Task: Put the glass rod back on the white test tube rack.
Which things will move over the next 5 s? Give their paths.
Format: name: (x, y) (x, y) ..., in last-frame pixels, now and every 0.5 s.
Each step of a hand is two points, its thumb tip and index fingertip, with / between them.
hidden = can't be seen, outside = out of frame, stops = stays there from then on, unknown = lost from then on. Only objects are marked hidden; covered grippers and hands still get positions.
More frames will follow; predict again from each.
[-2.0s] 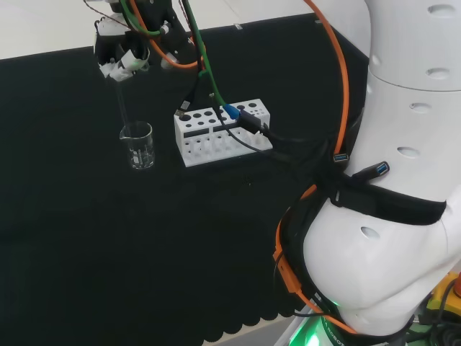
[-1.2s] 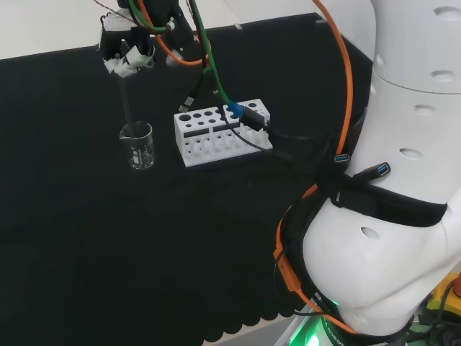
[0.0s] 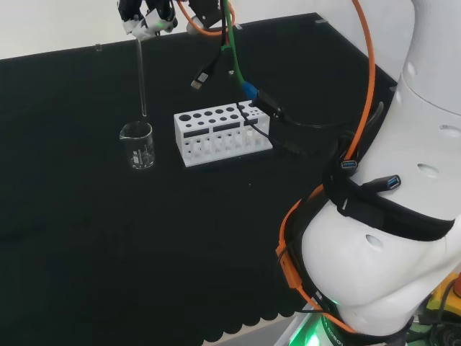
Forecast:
clear glass rod: (141, 68) (148, 63) (179, 45) (193, 36) (199, 42) (203, 49) (201, 55) (199, 61) (193, 64) (189, 66) (182, 70)
five-fingered robot hand: (138, 35)/(129, 27) (146, 29)/(138, 22) (180, 10)/(172, 3) (196, 1)/(188, 0) (202, 7)/(194, 2) (206, 13)/(198, 5) (203, 19)/(195, 11) (200, 25)/(192, 17) (194, 28)/(186, 20) (189, 32)/(180, 24) (182, 35)/(173, 27)

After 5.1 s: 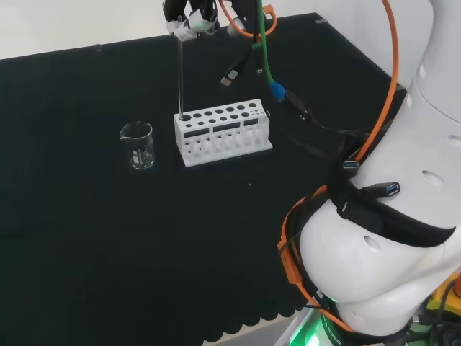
clear glass rod: (181, 71) (176, 71) (177, 73) (189, 72) (193, 71) (193, 71) (190, 72) (188, 75) (187, 79) (186, 81) (186, 84)
five-fingered robot hand: (180, 36)/(171, 28) (176, 37)/(167, 29) (176, 39)/(167, 31) (189, 38)/(181, 31) (193, 37)/(185, 30) (192, 37)/(184, 30) (189, 37)/(181, 30) (187, 41)/(179, 34) (186, 44)/(178, 37) (186, 47)/(178, 40) (185, 50)/(177, 43)

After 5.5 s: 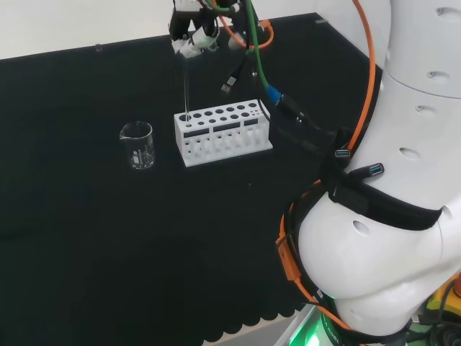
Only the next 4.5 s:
clear glass rod: (186, 86) (185, 94) (185, 101) (186, 106) (188, 108) stops
five-fingered robot hand: (185, 53)/(177, 46) (183, 60)/(175, 53) (182, 67)/(174, 61) (182, 72)/(174, 66) (188, 74)/(179, 68) (192, 73)/(180, 63) (196, 70)/(178, 53) (200, 66)/(177, 42) (204, 54)/(182, 29) (208, 41)/(187, 16)

